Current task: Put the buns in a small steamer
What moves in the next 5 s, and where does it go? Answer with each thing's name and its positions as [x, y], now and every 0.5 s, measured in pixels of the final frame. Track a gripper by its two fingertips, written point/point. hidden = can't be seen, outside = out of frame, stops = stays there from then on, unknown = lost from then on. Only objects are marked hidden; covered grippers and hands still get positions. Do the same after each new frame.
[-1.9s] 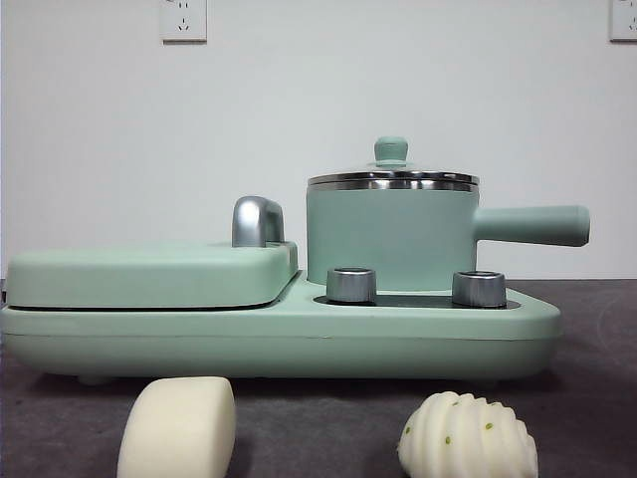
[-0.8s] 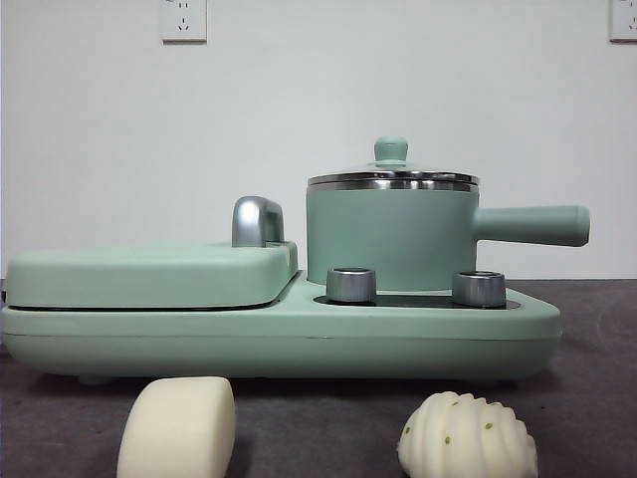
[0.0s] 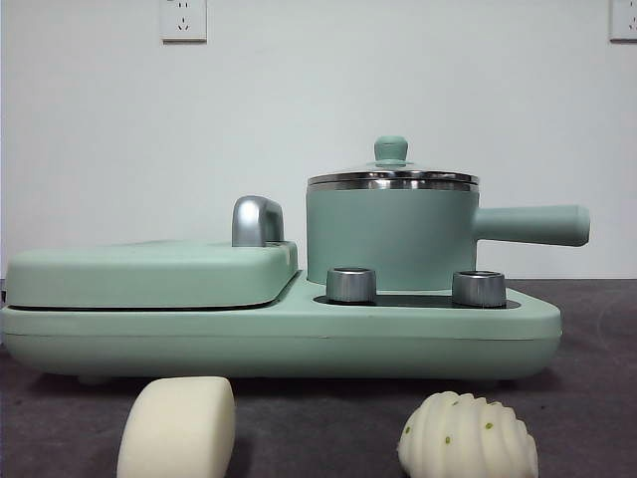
glass lid with green knob: [392, 165] [392, 165] [392, 165] [392, 165] [392, 165] [392, 165] [392, 165] [392, 164] [366, 111] [288, 47] [163, 18]
left gripper: outside [107, 32]/[134, 12] [146, 38]/[182, 8] [272, 72]/[309, 48] [339, 116]/[380, 97] [377, 150]/[422, 138] [382, 159]/[419, 152] [385, 159]/[416, 153] [359, 96]/[390, 87] [281, 14]/[312, 2] outside
right gripper: outside [522, 22]/[544, 35] [521, 22]/[550, 38] [521, 22]/[551, 38] [523, 25]/[554, 39] [525, 26]/[555, 40] [525, 26]/[555, 40] [525, 26]/[555, 40] [525, 26]/[555, 40] [521, 25]/[552, 40] [455, 17]/[481, 42]

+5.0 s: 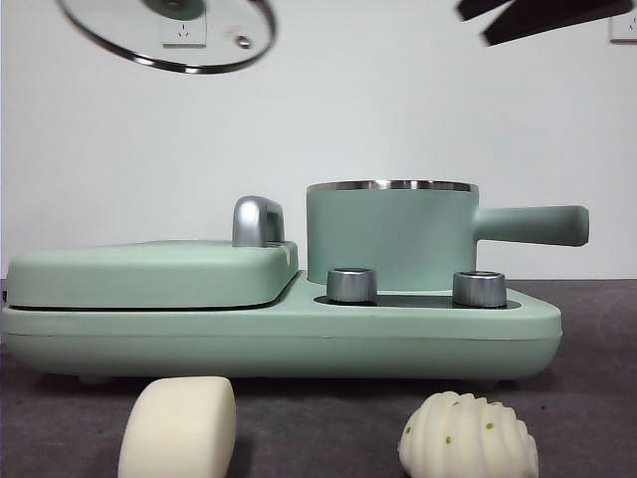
glass lid with green knob: [166, 17] [99, 36] [75, 41] [73, 37] [73, 36] [73, 36] [77, 32] [76, 32] [71, 34] stops
smooth white bun: [178, 436] [178, 436] [178, 436] [178, 436] [172, 438] [230, 175] [373, 57] [372, 147] [353, 190] hidden hidden
right gripper: [460, 14]/[486, 39] [335, 94]/[360, 122] [196, 257]/[244, 248] [145, 436]/[205, 401] [157, 470]/[191, 438] [210, 174]/[272, 185] [355, 47]/[406, 63] [357, 139]/[400, 152] [339, 187]/[374, 195] [338, 204]/[387, 210] [341, 112]/[397, 129]

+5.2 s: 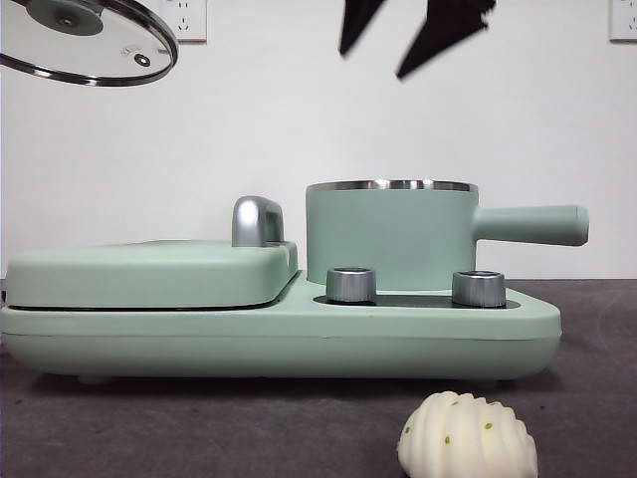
ridged bun with green specks: [468, 443] [468, 443] [468, 443] [468, 443] [469, 442] [467, 370] [430, 87] [409, 133] [401, 184] hidden hidden
right gripper: [342, 53]/[400, 77] [367, 4]/[409, 29] [409, 178]/[439, 179] [451, 382]/[468, 357] [457, 469]/[469, 426] [453, 370]/[477, 350] [410, 59]/[464, 74] [391, 118]/[430, 127] [377, 186]/[415, 191] [378, 113]/[421, 124] [404, 13]/[451, 37]

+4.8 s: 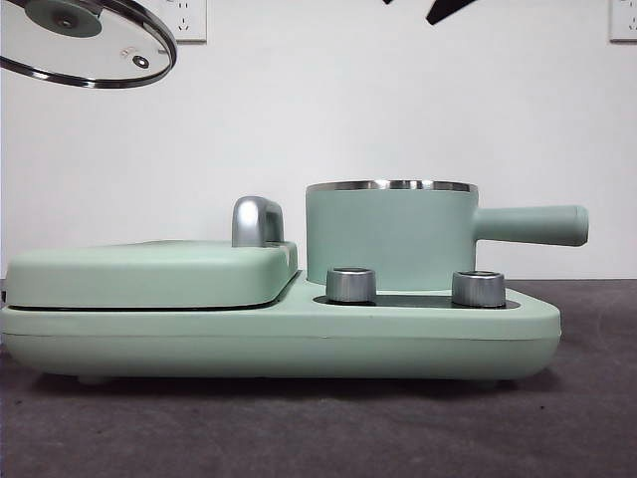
glass lid with green knob: [71, 34] [79, 34] [178, 55] [287, 112] [365, 143] [387, 151] [388, 158] [389, 161] stops
left gripper: outside outside [173, 20]/[204, 11] [276, 89]/[310, 79] [350, 128]/[386, 119] [374, 138]/[409, 130] [378, 149]/[412, 143] [380, 153]/[414, 148] [380, 156]/[415, 151] stops
right gripper: [386, 2]/[430, 22] [427, 26]/[476, 53] [487, 7]/[538, 34] [549, 15]/[598, 41] [587, 22]/[635, 46] stops

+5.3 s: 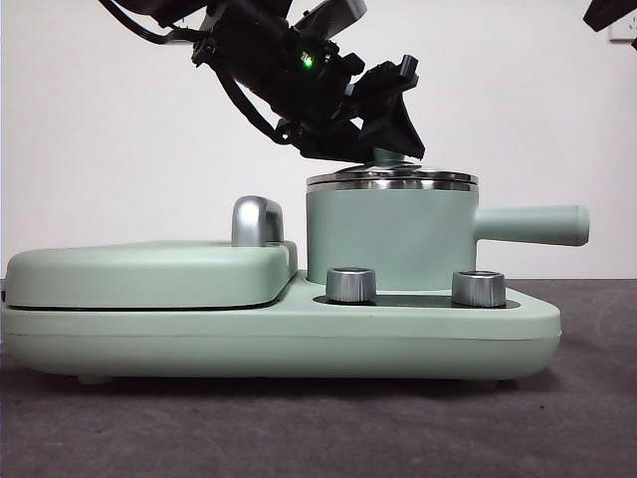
left gripper: [376, 161]/[423, 155] [319, 124]/[367, 97] [238, 93]/[286, 59] [127, 80]/[177, 41] [77, 76]/[112, 48] [71, 70]/[85, 57] [66, 66]/[72, 57] [44, 63]/[51, 54] outside outside outside
right gripper: [589, 26]/[635, 47] [589, 26]/[635, 47] [532, 25]/[584, 48] [452, 33]/[507, 56] [430, 42]/[469, 56] [436, 42]/[452, 49] [435, 33]/[443, 38] stops

